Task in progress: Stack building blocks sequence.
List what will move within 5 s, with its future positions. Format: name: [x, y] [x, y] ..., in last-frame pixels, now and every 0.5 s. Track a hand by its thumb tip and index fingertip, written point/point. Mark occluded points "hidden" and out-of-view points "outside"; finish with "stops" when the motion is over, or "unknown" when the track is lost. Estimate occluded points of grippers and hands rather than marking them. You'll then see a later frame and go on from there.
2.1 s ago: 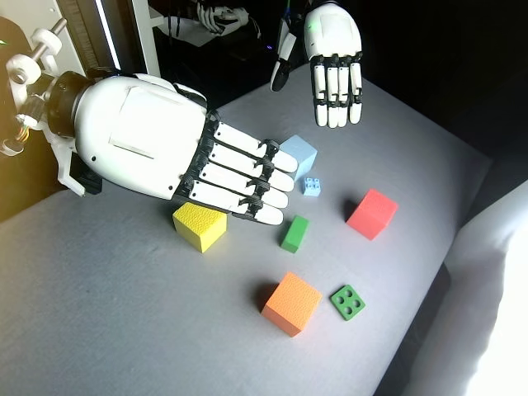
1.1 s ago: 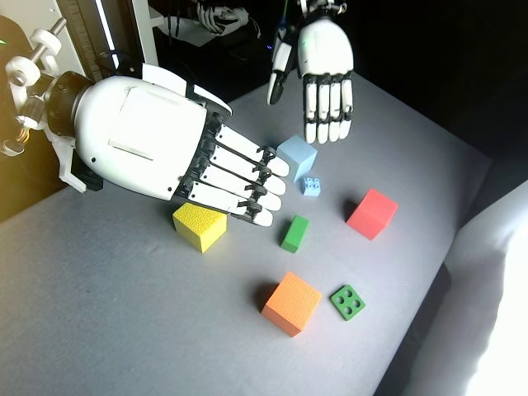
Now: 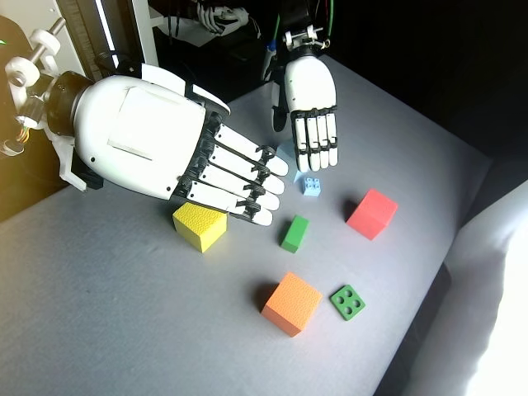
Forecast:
light blue cube: [296, 158] [296, 158] [296, 158] [296, 158] [296, 158] [296, 157] [304, 161] [327, 170] [345, 180] [356, 187] [370, 191]
right robot hand: [278, 130]/[304, 172] [280, 136]/[313, 177] [281, 140]/[313, 182] [280, 144]/[309, 186] [284, 145]/[306, 184] [291, 143]/[301, 179] [300, 144]/[311, 183] [323, 151]/[336, 194] [344, 159]/[357, 205] [355, 167]/[366, 213] [368, 172]/[381, 217]

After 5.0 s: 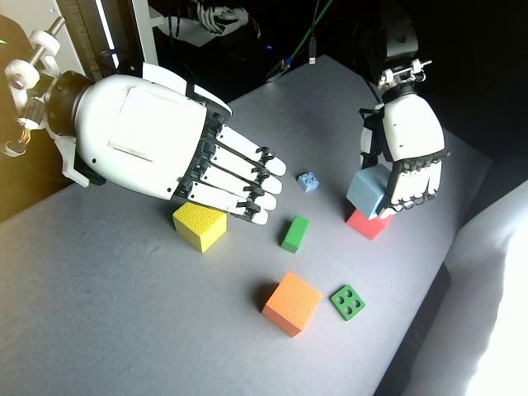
light blue cube: [370, 191] [375, 194] [378, 196] [380, 196] [383, 196] stops
left robot hand: [230, 116]/[285, 171] [231, 115]/[286, 170] [232, 114]/[286, 169] [231, 116]/[286, 169] [230, 120]/[286, 169] [226, 128]/[284, 175] [212, 157]/[276, 199] [194, 187]/[264, 208] [189, 202]/[258, 210] [186, 207]/[257, 220] [186, 209]/[253, 224]
right robot hand: [368, 172]/[381, 217] [374, 174]/[387, 219] [376, 176]/[390, 221] [365, 180]/[398, 225] [348, 185]/[412, 233] [333, 182]/[411, 233] [319, 171]/[401, 222] [293, 142]/[348, 193] [268, 107]/[287, 156] [270, 95]/[287, 142] [267, 91]/[278, 141]

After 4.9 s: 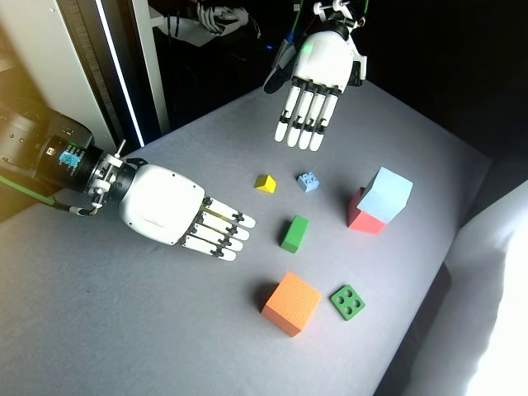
large yellow cube: [200, 224] [200, 223] [222, 224] [245, 224] hidden hidden hidden hidden [305, 289] [307, 289] hidden
left robot hand: [186, 209]/[255, 224] [187, 209]/[246, 222] [210, 207]/[266, 214] [245, 208]/[296, 212] [292, 226]/[333, 241] [307, 271]/[347, 294] [304, 272]/[348, 302] [304, 272]/[346, 303] [321, 253]/[370, 310] [328, 200]/[397, 311] [302, 157]/[409, 273]

